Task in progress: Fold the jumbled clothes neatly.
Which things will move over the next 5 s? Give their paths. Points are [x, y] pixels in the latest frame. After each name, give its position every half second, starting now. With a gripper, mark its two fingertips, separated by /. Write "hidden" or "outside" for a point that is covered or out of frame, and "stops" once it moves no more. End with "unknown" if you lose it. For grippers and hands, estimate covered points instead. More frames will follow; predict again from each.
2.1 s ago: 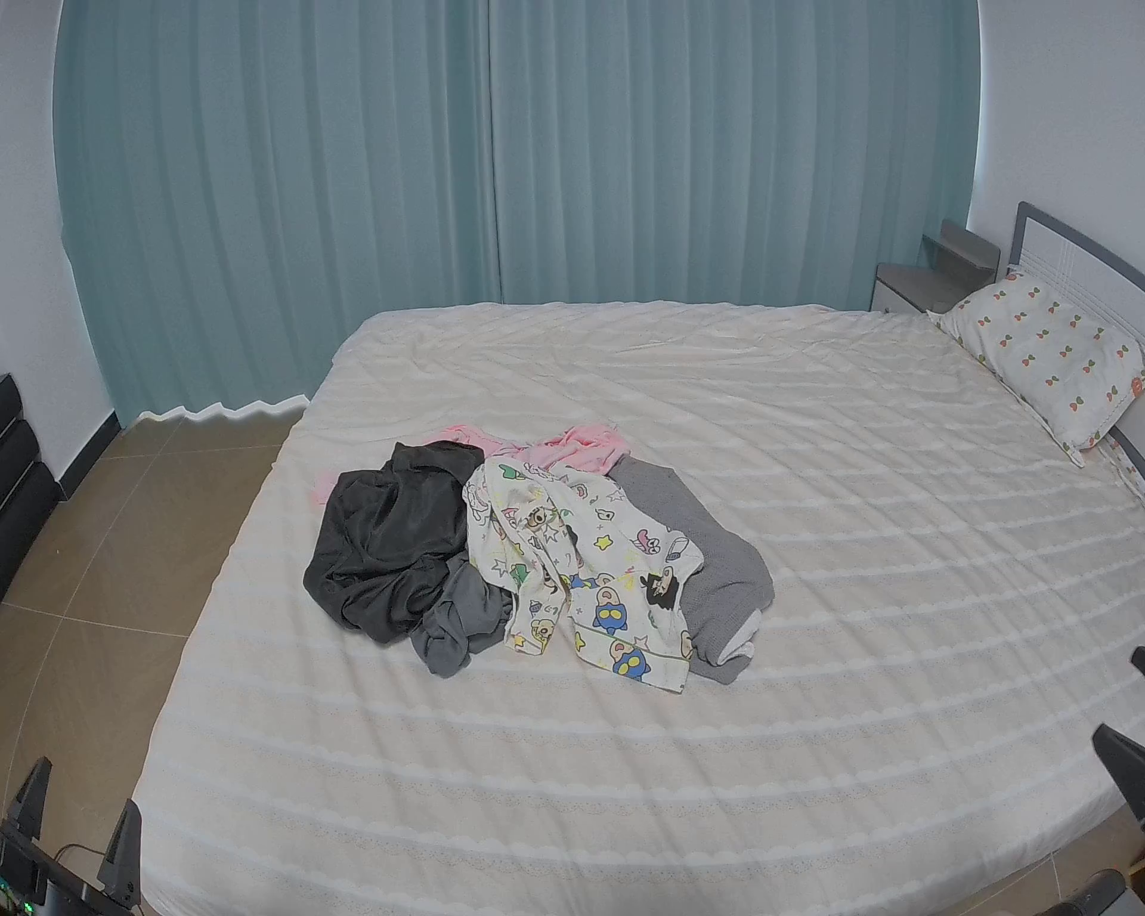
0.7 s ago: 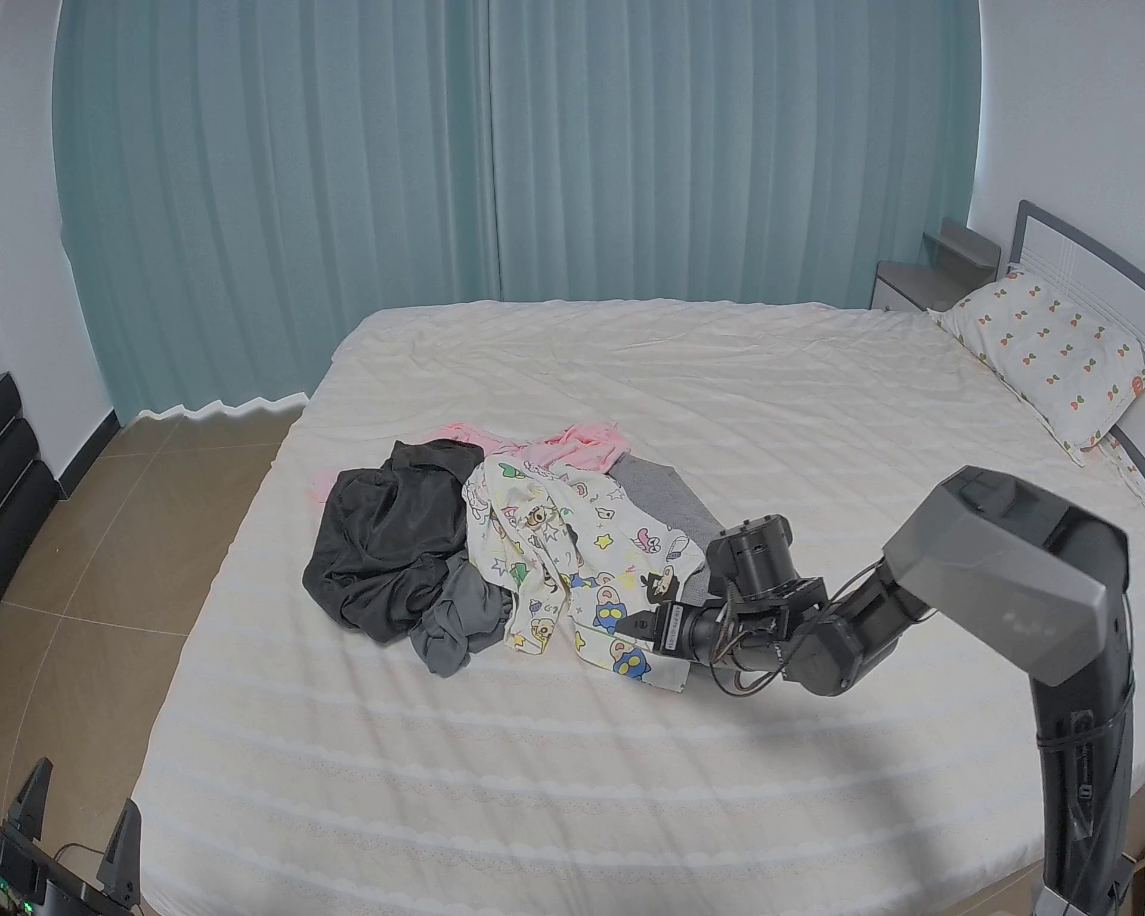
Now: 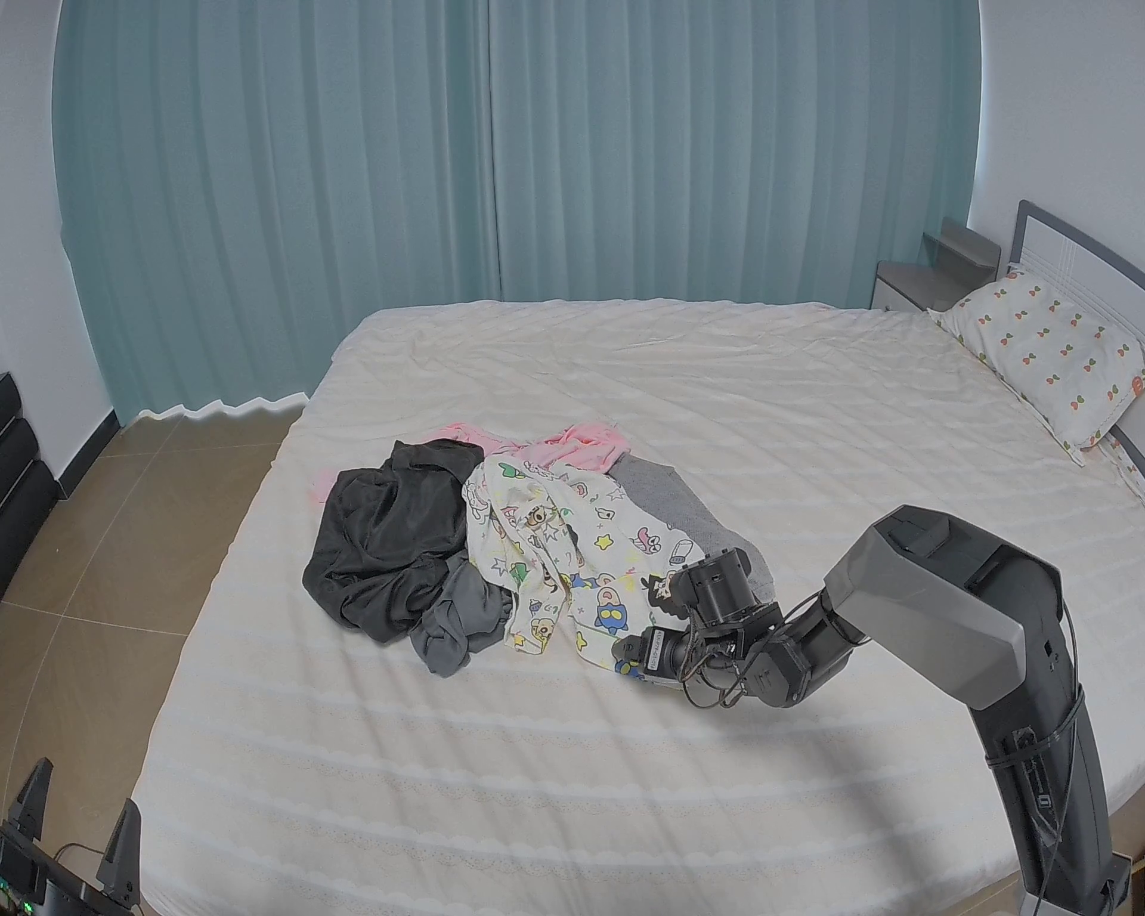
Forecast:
white cartoon-print pajama shirt: [578, 564] [576, 564] [573, 565] [581, 582] [591, 599] [588, 599] [586, 597] [583, 596] [589, 609] [589, 619] [580, 625]
robot's left gripper: [51, 763]/[130, 801] [52, 763]/[129, 800] [52, 763]/[129, 800] [52, 763]/[129, 800] [52, 763]/[129, 800] [52, 763]/[129, 800] [51, 763]/[129, 800] [50, 762]/[129, 801] [41, 748]/[122, 797] [84, 675]/[162, 742] [286, 697]/[370, 765]
robot's right gripper: [622, 644]/[693, 659] [611, 643]/[671, 654] [629, 673]/[633, 674] [660, 729]/[665, 730] [672, 742]/[689, 741] [614, 698]/[694, 698] [627, 686]/[638, 687] [628, 669]/[631, 670] [628, 698]/[631, 699] [606, 700]/[609, 699] [587, 627]/[590, 627]

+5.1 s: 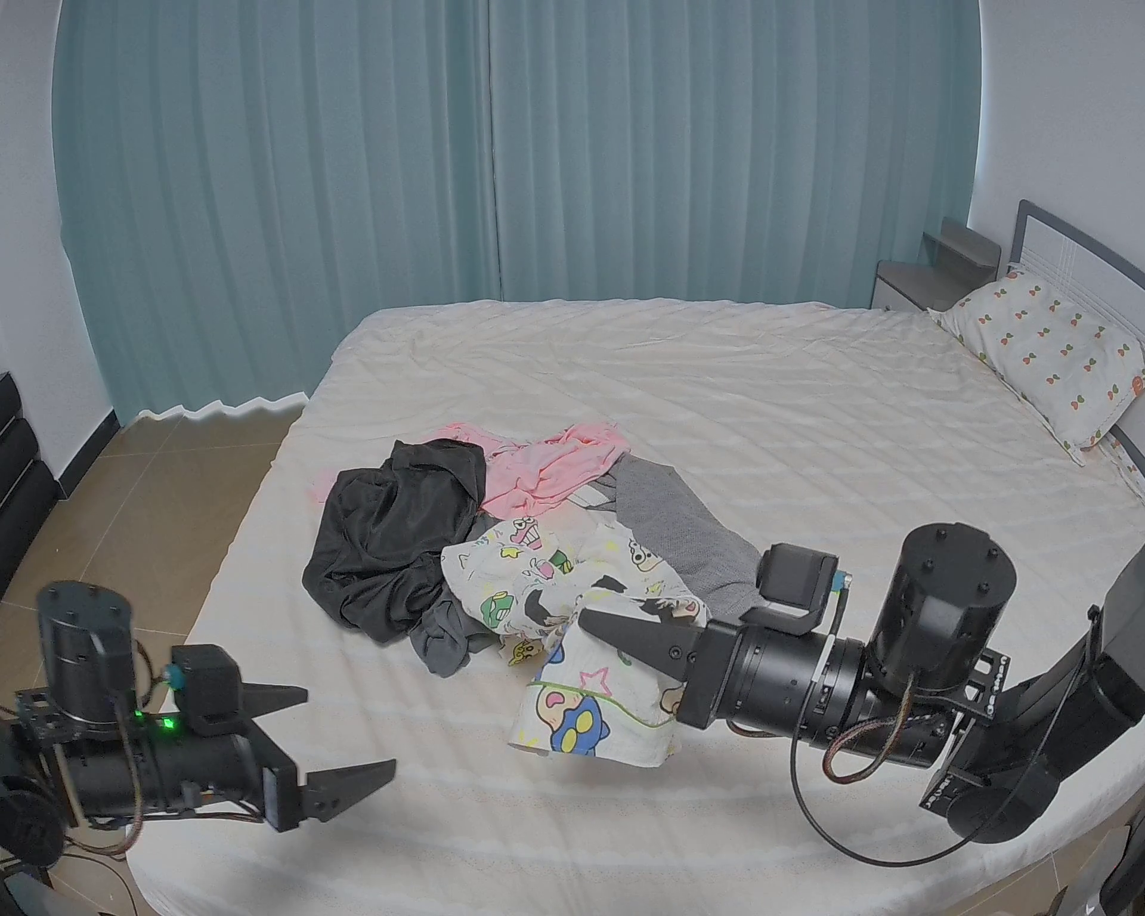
white cartoon-print pajama shirt: [578, 626] [584, 633] [601, 619] [599, 621] [599, 625] [611, 634] [605, 637] [605, 666] [596, 680] stops
robot's left gripper: [322, 700]/[406, 766] [445, 705]/[527, 758] [463, 726]/[541, 769] [477, 690]/[555, 724] [524, 719]/[538, 724] [475, 730]/[482, 732] [416, 613]/[423, 613] [405, 746]/[412, 747] [414, 780]/[490, 796] [400, 792]/[462, 824] [423, 775]/[482, 818]
robot's right gripper: [582, 606]/[585, 606] [568, 495]/[571, 496] [597, 443]/[599, 445] [596, 445]/[598, 447] [596, 452]/[597, 454] [668, 444]/[669, 446] [721, 475]/[722, 477] [719, 487]/[720, 489] [700, 508]/[702, 509] [694, 488]/[696, 490] [682, 482]/[684, 484]

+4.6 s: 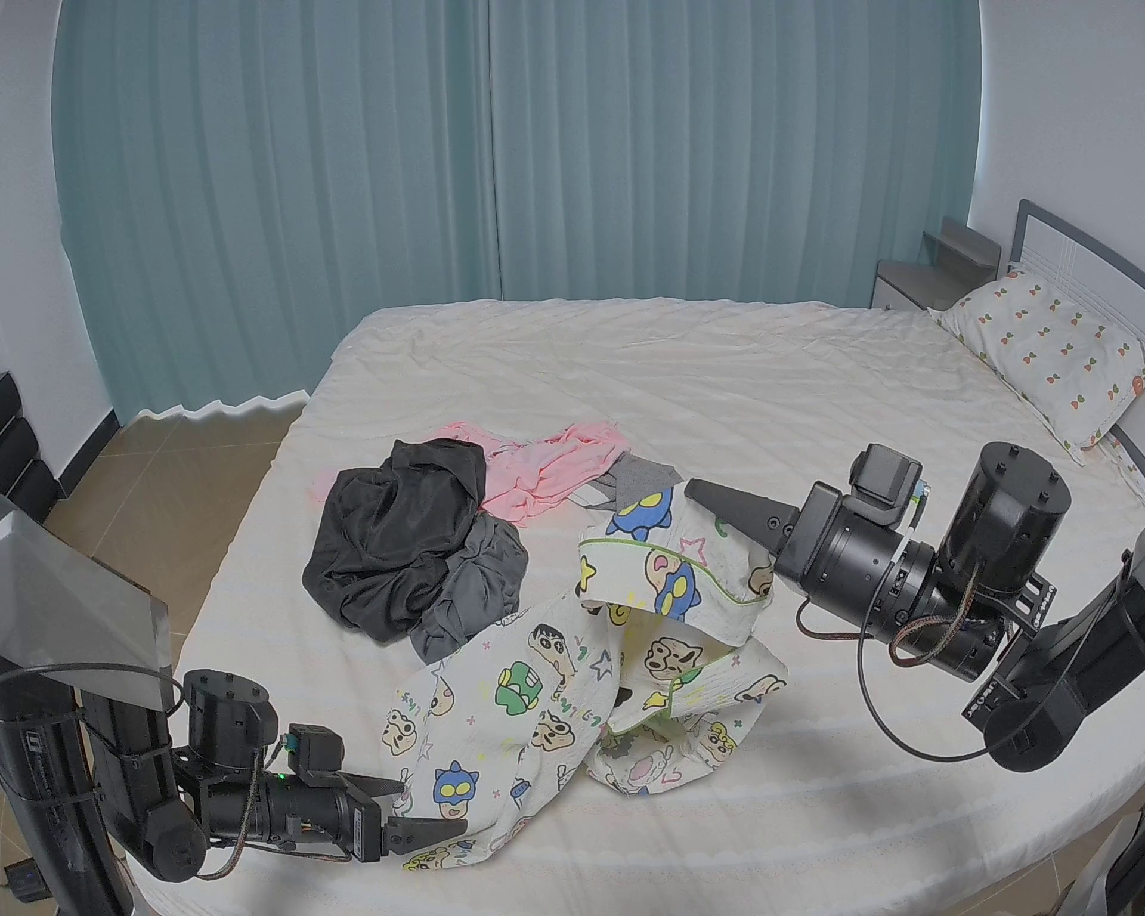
white cartoon-print pajama shirt: [592, 678] [590, 675] [586, 676] [585, 676] [585, 675] [585, 670] [585, 667] [588, 668] [594, 658] [593, 602] [576, 513]
robot's left gripper: [403, 782]/[463, 819] [430, 786]/[491, 833] [444, 811]/[513, 857] [457, 827]/[528, 872] [453, 814]/[527, 864] [460, 832]/[531, 877] [457, 799]/[521, 831] [485, 823]/[488, 824] [451, 725]/[454, 726] [392, 502]/[396, 501] [321, 350]/[325, 347]
robot's right gripper: [692, 484]/[693, 486] [681, 484]/[682, 486] [676, 488]/[678, 490] [674, 490]/[676, 492] [675, 488]/[677, 490] [674, 489]/[675, 490] [670, 479]/[672, 481] [672, 479]/[674, 481] [715, 493]/[717, 495] [757, 414]/[759, 416] [798, 304]/[800, 307]

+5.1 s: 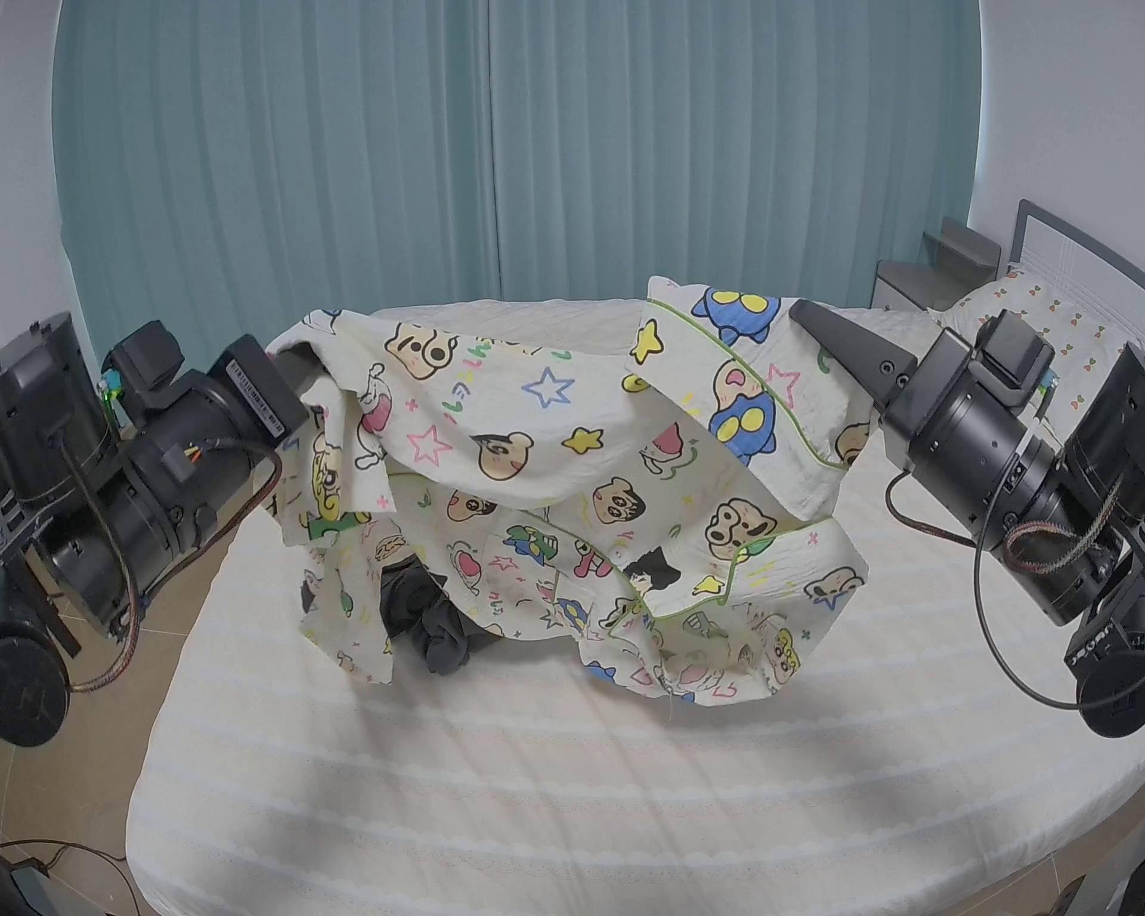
white cartoon-print pajama shirt: [572, 496] [577, 579] [582, 584] [593, 586] [604, 592] [613, 598] [633, 589] [648, 586] [661, 585] [667, 587] [672, 588]
robot's left gripper: [319, 368]/[322, 365] [349, 498]/[353, 496] [361, 522]/[365, 520] [357, 539]/[361, 538] [360, 543]/[364, 541] [391, 539]/[395, 538] [422, 517]/[426, 515] [450, 488]/[455, 486] [453, 481]/[457, 479] [457, 478]/[461, 476] [466, 482]/[470, 480]
robot's right gripper: [797, 320]/[798, 323] [769, 404]/[771, 406] [765, 419]/[767, 421] [776, 410]/[777, 412] [790, 422]/[791, 424] [799, 418]/[801, 420] [833, 389]/[834, 391] [872, 353]/[873, 356] [888, 373]/[888, 375] [888, 390]/[889, 392] [899, 381]/[899, 384]

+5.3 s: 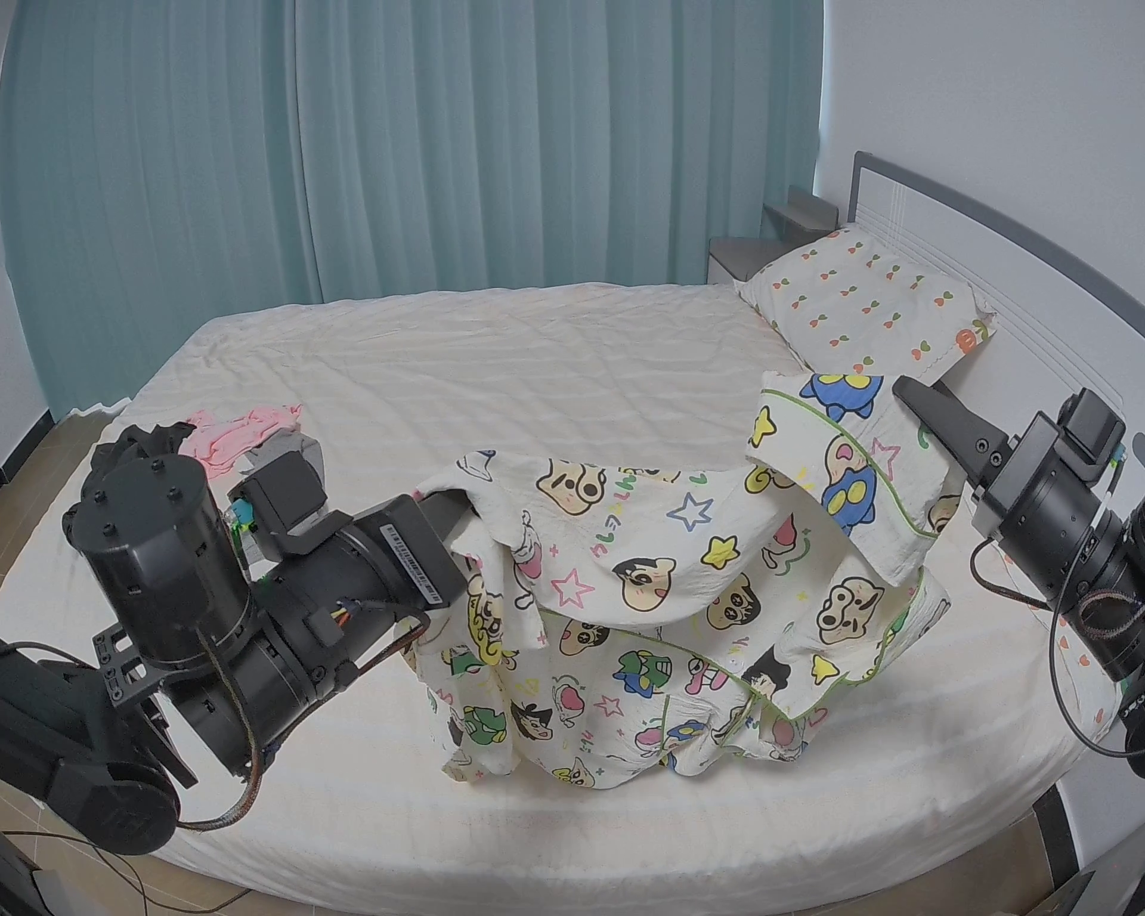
white cartoon-print pajama shirt: [676, 587] [678, 596] [685, 594] [691, 623] [698, 641] [695, 669] [683, 651] [670, 633] [660, 653] [651, 680] [642, 692]
robot's left gripper: [465, 487]/[470, 486] [459, 504]/[463, 502] [435, 498]/[439, 496] [407, 517]/[411, 515] [393, 514]/[397, 513] [383, 520]/[386, 518] [432, 535]/[436, 534] [450, 514]/[454, 513] [473, 524]/[477, 523] [482, 548]/[485, 547] [478, 553]/[482, 552]
robot's right gripper: [901, 386]/[902, 388] [908, 410]/[909, 412] [949, 400]/[948, 402] [996, 416]/[994, 418] [1060, 464]/[1055, 464] [1037, 453]/[1033, 453] [910, 390]/[909, 392] [831, 401]/[833, 403] [804, 412]/[806, 413] [776, 455]/[777, 456] [762, 480]/[764, 481]

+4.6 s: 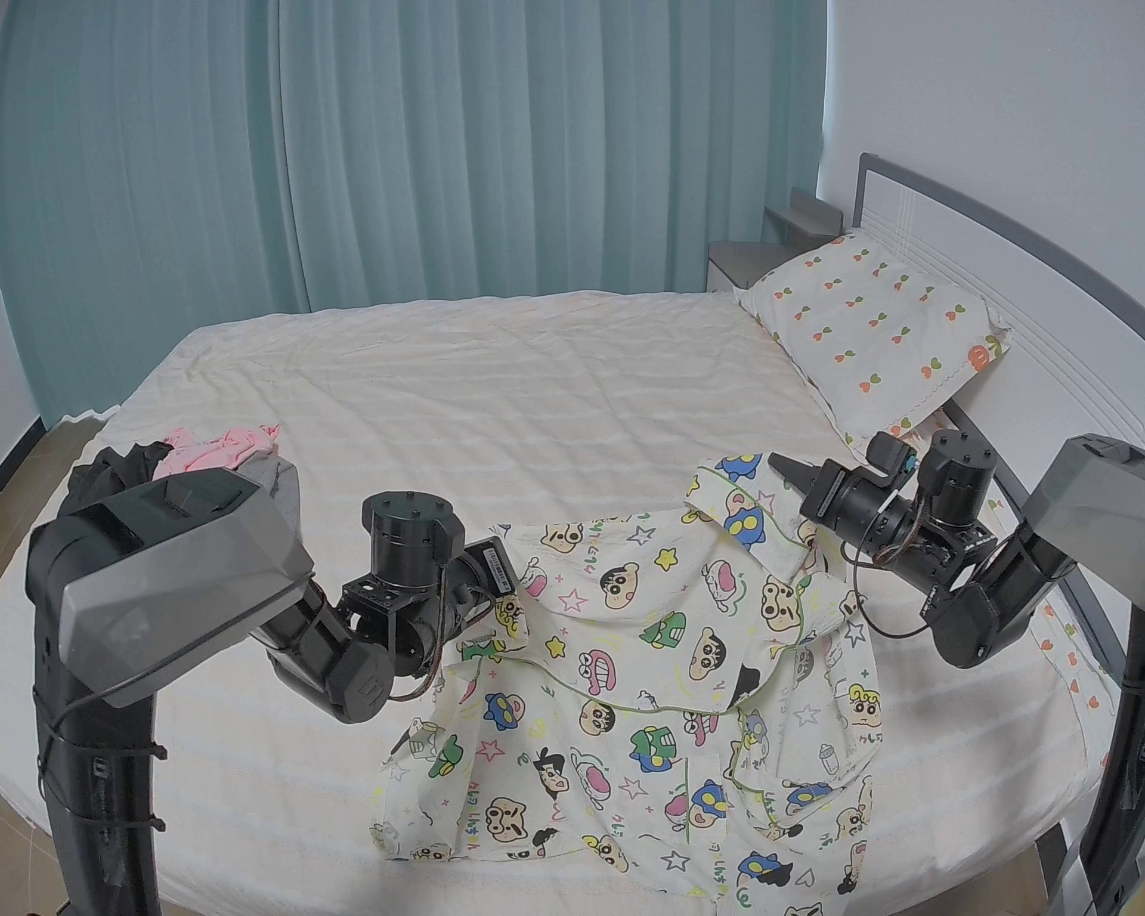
robot's left gripper: [483, 551]/[486, 550] [476, 557]/[479, 556] [417, 560]/[472, 544] [360, 531]/[424, 504] [335, 541]/[395, 508] [316, 581]/[374, 542] [305, 601]/[358, 553] [299, 624]/[344, 564] [312, 679]/[354, 617] [316, 689]/[359, 628] [319, 691]/[362, 631]
robot's right gripper: [771, 464]/[773, 465] [762, 479]/[764, 480] [728, 489]/[771, 511] [744, 472]/[784, 513] [777, 419]/[794, 484] [804, 408]/[813, 476] [792, 464]/[820, 525] [828, 543]/[863, 585] [853, 640]/[892, 658] [821, 659]/[861, 675] [831, 674]/[835, 675]

